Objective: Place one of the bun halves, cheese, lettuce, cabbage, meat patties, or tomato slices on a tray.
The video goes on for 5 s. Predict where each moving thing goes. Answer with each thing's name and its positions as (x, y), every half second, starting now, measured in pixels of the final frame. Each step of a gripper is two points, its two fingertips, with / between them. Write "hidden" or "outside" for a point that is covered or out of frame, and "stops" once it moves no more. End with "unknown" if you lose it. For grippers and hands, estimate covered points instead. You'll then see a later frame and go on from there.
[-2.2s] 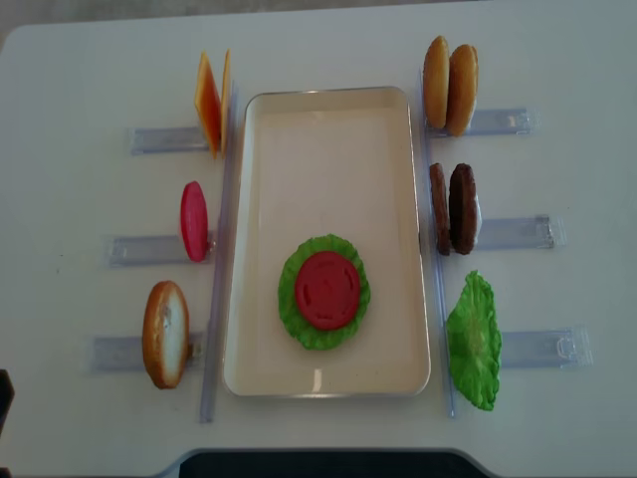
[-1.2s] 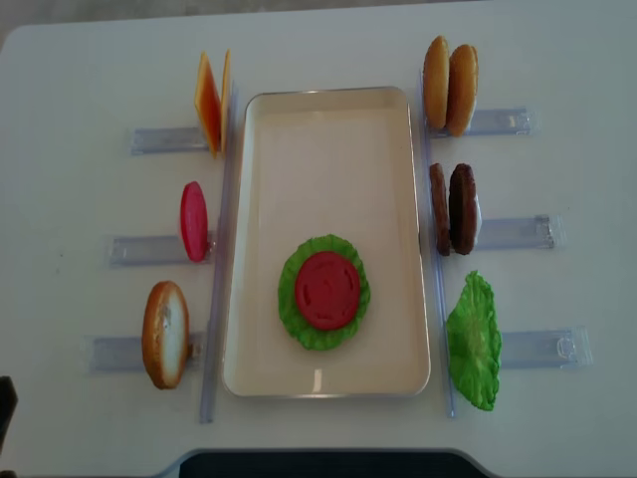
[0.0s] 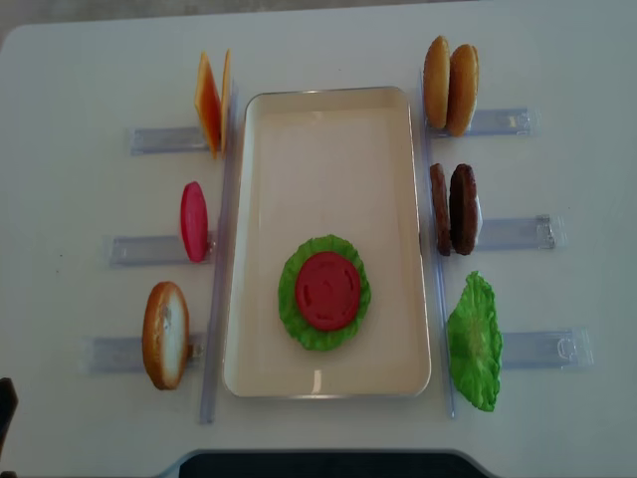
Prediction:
right black gripper: outside outside (603, 170)/(617, 174) (512, 174)/(540, 178) (463, 167)/(485, 167) (441, 171)/(473, 170) (427, 178)/(473, 177) (417, 187)/(463, 185) (414, 191)/(460, 189) (414, 204)/(456, 203) (425, 206)/(453, 205)

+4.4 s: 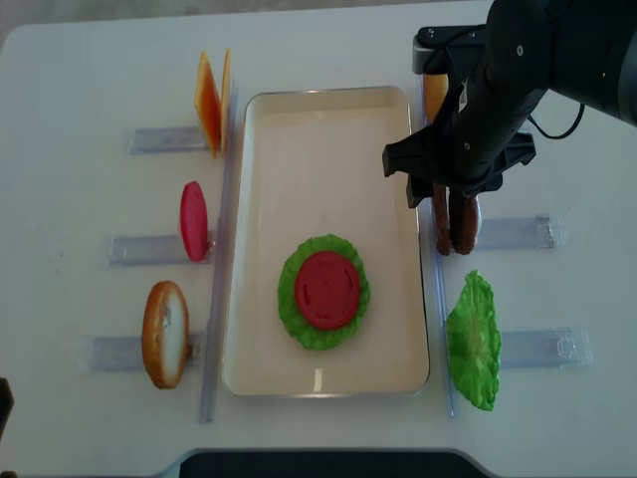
brown meat patty: (439, 209) (440, 209) (441, 209) (444, 204) (444, 186) (436, 224) (427, 280) (397, 365) (325, 371) (292, 335) (292, 291)
right black gripper: (413, 204)/(457, 203) (424, 205)/(454, 204) (432, 205)/(452, 204) (435, 198)/(453, 197) (437, 173)/(452, 173) (430, 208)/(444, 209) (419, 262)/(434, 264) (392, 363)/(407, 365) (323, 374)/(335, 380) (299, 323)/(304, 330) (302, 274)/(306, 281)

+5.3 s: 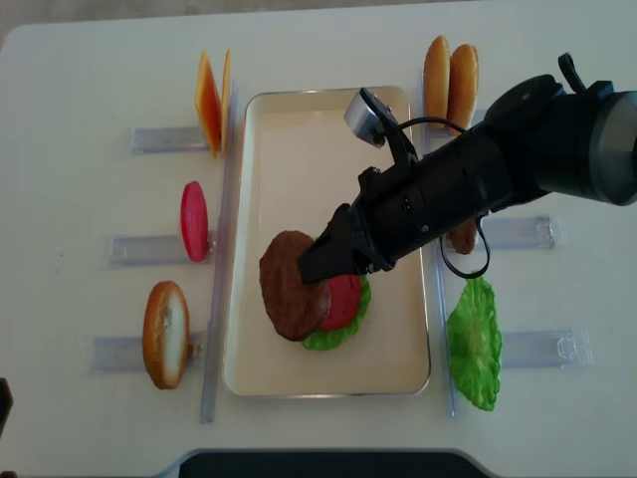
brown meat patty: (294, 286) (308, 281) (317, 280) (319, 282) (323, 281) (326, 280) stops
right black gripper: (304, 269)/(308, 276) (317, 266)/(320, 273) (325, 266)/(328, 273) (326, 268)/(329, 275) (330, 260)/(338, 267) (333, 252)/(347, 258) (354, 246)/(372, 251) (464, 249)/(484, 251) (530, 251)/(550, 251) outside outside

